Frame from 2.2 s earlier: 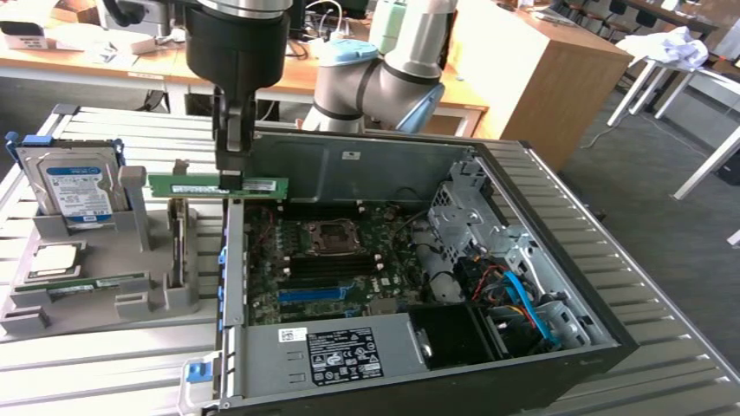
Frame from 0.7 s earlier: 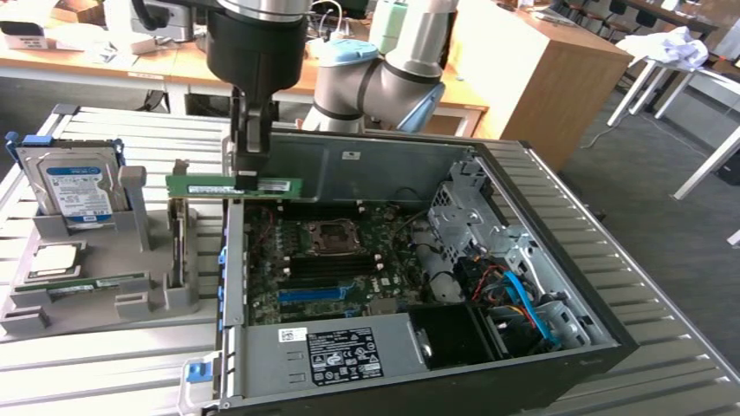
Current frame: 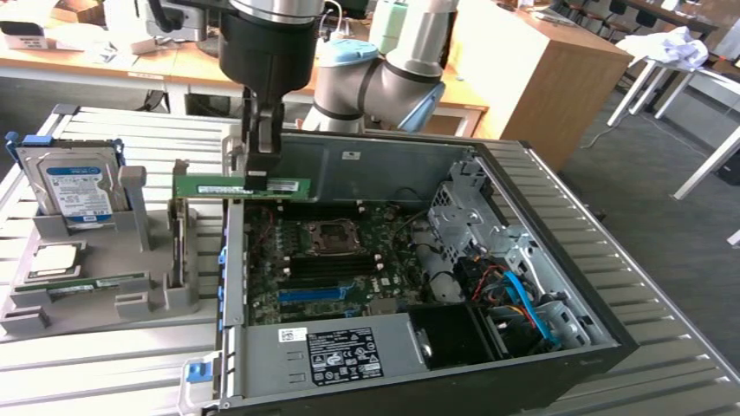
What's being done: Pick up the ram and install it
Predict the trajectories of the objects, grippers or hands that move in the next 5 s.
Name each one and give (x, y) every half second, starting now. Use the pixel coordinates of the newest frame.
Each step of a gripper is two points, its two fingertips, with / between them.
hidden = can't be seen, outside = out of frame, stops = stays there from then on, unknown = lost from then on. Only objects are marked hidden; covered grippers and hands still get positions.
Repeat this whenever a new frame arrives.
green RAM stick: (243, 187) (248, 187) (252, 187) (257, 188) (261, 188) (266, 188) (270, 188) (274, 188) (278, 188) (282, 188) (288, 188)
gripper: (255, 186)/(255, 188) (260, 186)/(260, 188) (265, 186)/(265, 188) (269, 186)/(270, 189) (273, 187)/(273, 189) (277, 187)/(277, 189) (281, 187)/(281, 189) (285, 187)/(285, 189) (289, 187)/(289, 189) (294, 187)/(294, 189) (299, 187)/(299, 189)

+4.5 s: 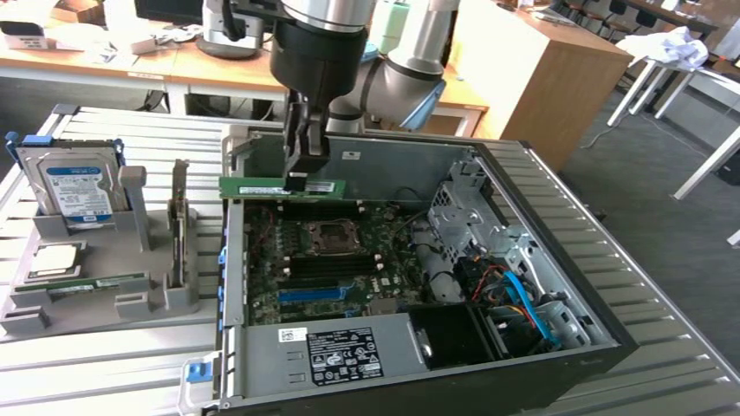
green RAM stick: (282, 188) (288, 188) (294, 188) (299, 188) (304, 188) (309, 188) (314, 189) (319, 189) (323, 190) (329, 190) (335, 190)
gripper: (294, 187)/(294, 189) (299, 187)/(299, 189) (305, 187)/(305, 189) (310, 187)/(310, 189) (315, 187)/(315, 189) (320, 187)/(320, 189) (325, 188)/(325, 190) (330, 188)/(330, 190) (335, 188)/(335, 190) (340, 188)/(341, 190) (346, 188)/(347, 190)

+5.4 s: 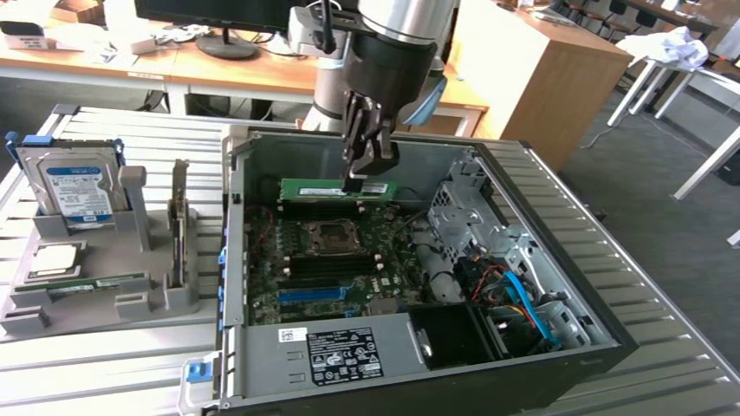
green RAM stick: (339, 190) (343, 190) (348, 190) (353, 190) (358, 190) (362, 190) (366, 190) (370, 190) (375, 190) (382, 190) (388, 191)
gripper: (350, 188)/(351, 190) (355, 188)/(356, 190) (360, 188)/(361, 190) (365, 188)/(366, 190) (370, 188)/(371, 190) (374, 189)/(375, 190) (379, 189)/(380, 191) (382, 189)/(383, 191) (386, 189)/(386, 191) (392, 189)/(392, 191) (399, 189)/(400, 191)

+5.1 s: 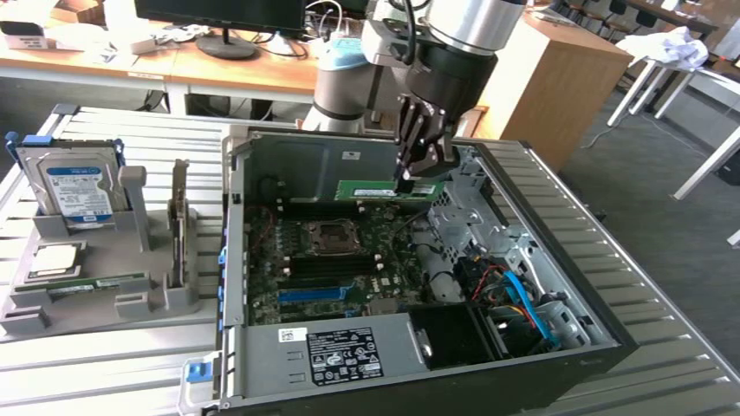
green RAM stick: (390, 191) (396, 191) (402, 191) (408, 191) (410, 191) (409, 191) (407, 192) stops
gripper: (400, 189)/(401, 191) (409, 189)/(410, 191) (416, 189)/(417, 191) (421, 189)/(422, 191) (421, 189)/(422, 191) (420, 189)/(421, 191) (418, 190)/(419, 192) stops

